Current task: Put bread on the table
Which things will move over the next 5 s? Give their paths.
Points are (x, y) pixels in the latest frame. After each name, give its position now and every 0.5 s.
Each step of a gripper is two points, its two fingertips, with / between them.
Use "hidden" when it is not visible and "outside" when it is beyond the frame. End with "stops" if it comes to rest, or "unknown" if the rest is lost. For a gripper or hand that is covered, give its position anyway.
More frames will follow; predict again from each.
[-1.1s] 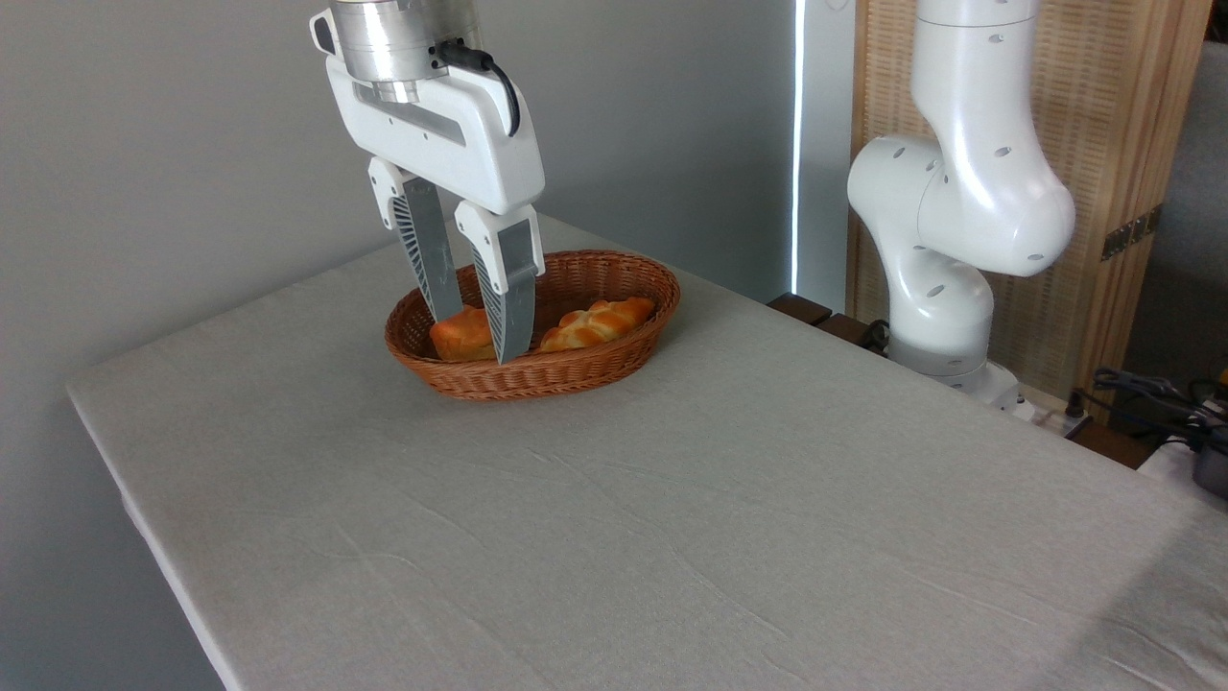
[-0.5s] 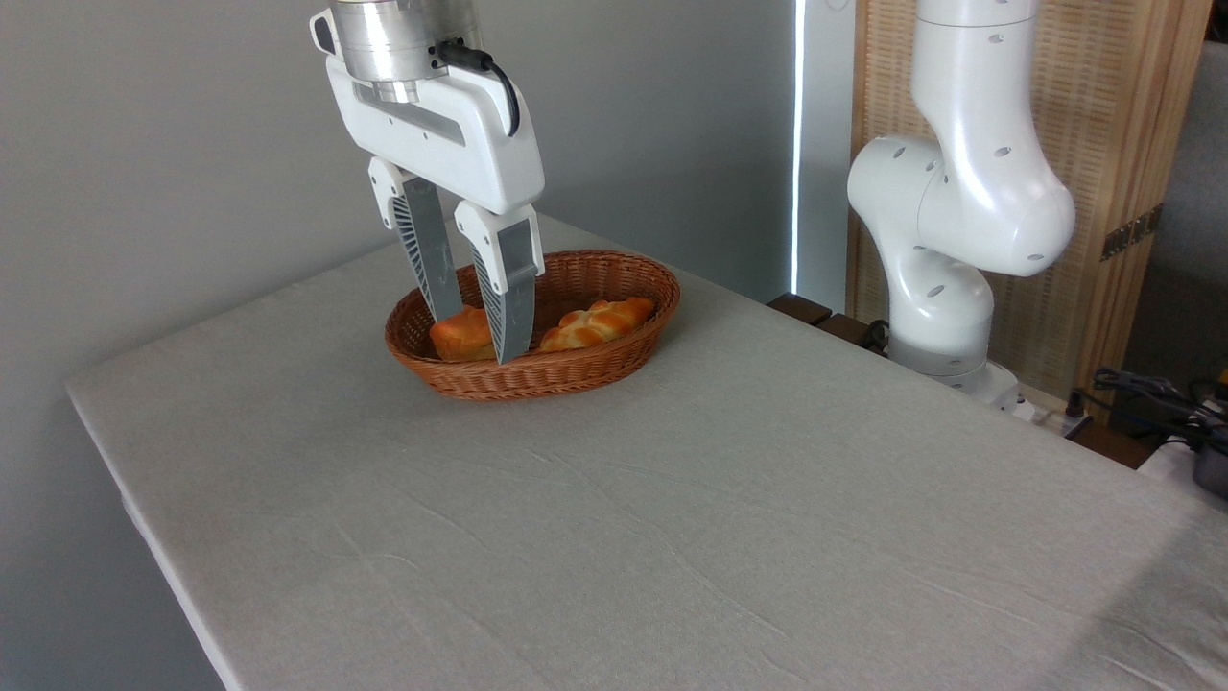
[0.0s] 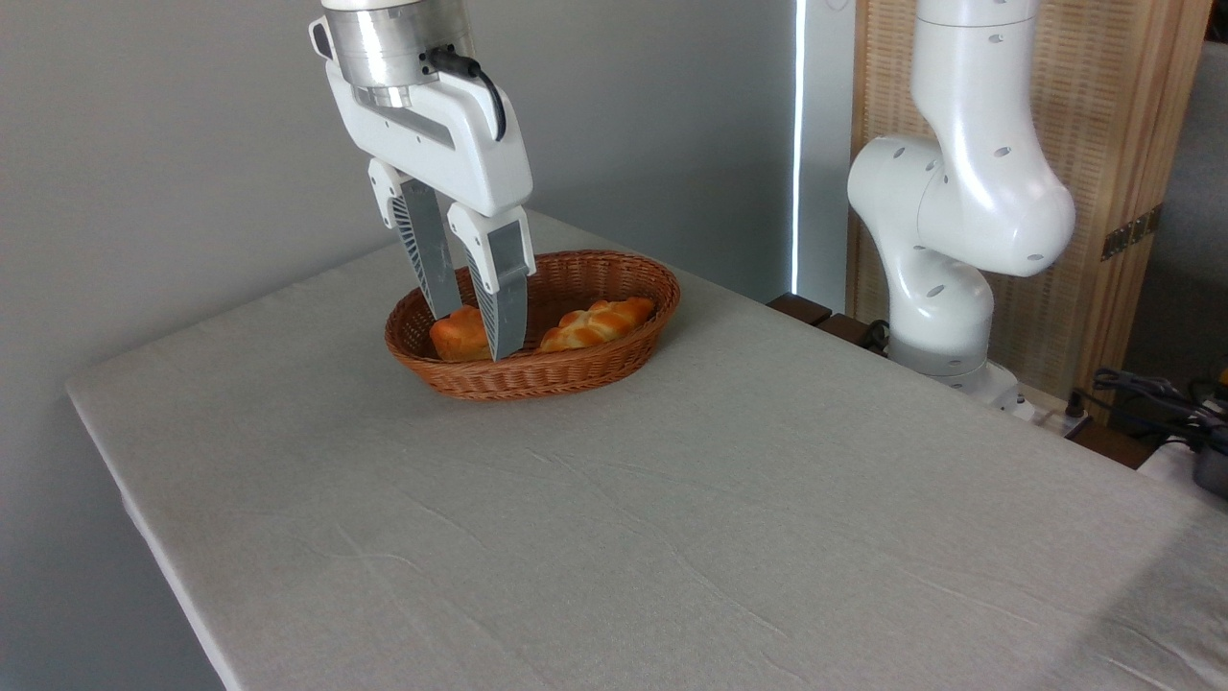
robot gripper: (449, 317)/(507, 355) (459, 292)/(497, 332) (477, 283)/(489, 325) (475, 283)/(477, 325) (479, 292)/(480, 334) (478, 303)/(478, 345) (472, 313)/(470, 355) (472, 315)/(470, 353) (472, 319)/(470, 349) (473, 313)/(472, 332) (467, 321)/(468, 340)

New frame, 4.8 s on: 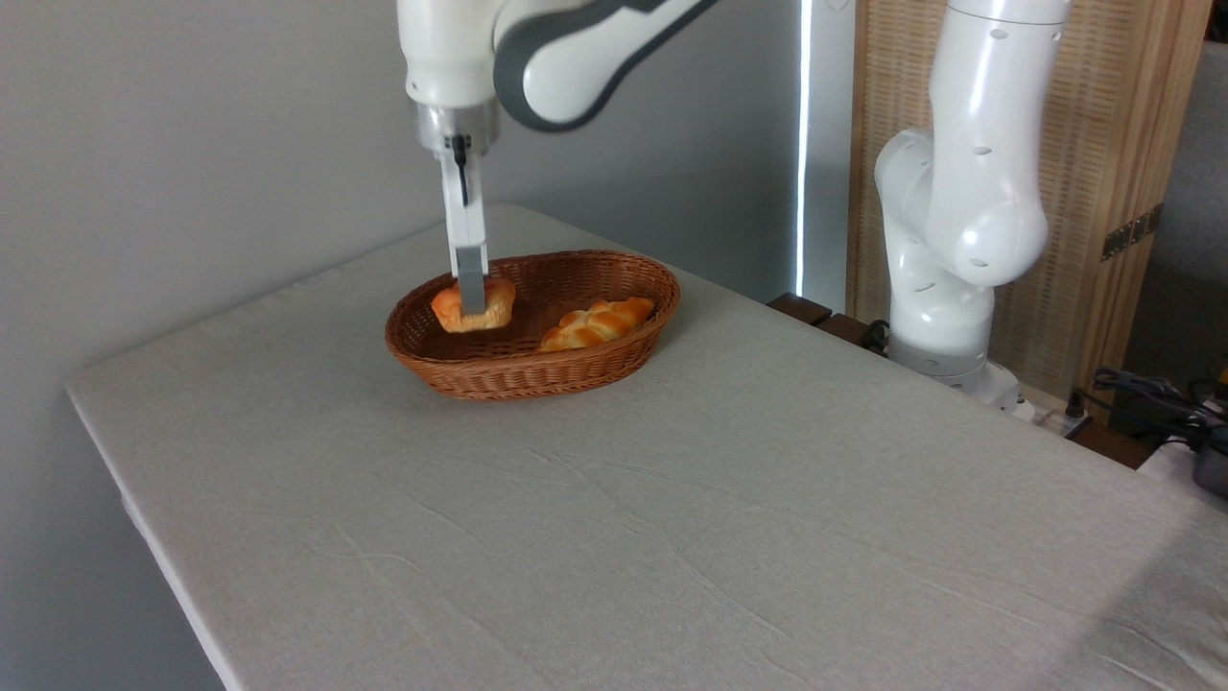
round orange bread roll: (474, 303) (457, 366) (441, 429) (428, 482) stops
robot gripper: (474, 296)/(474, 315) (457, 359)/(460, 379) (440, 422)/(447, 442) (423, 468)/(434, 494) (411, 438)/(436, 481) (416, 364)/(468, 410) (432, 312)/(502, 354) (434, 310)/(500, 352) (445, 317)/(512, 356) (453, 325)/(520, 361) (453, 326)/(522, 363)

